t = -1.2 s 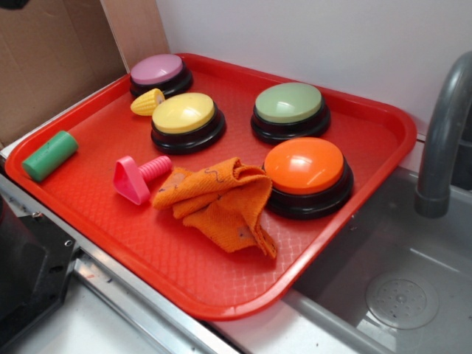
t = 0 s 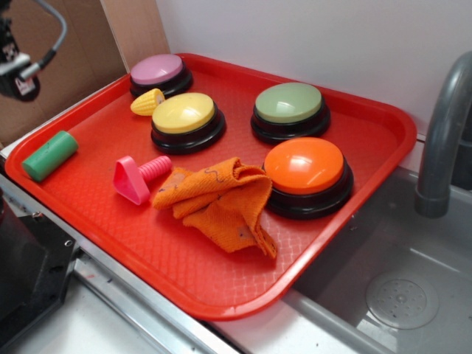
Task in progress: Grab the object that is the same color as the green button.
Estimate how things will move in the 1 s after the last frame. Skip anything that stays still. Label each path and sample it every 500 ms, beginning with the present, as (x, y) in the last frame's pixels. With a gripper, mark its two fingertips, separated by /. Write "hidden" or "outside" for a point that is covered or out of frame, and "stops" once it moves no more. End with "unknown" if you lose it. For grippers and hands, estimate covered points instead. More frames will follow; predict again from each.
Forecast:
robot's right gripper: outside/(21, 90) (6, 127)/(43, 140) (38, 154)/(69, 162)

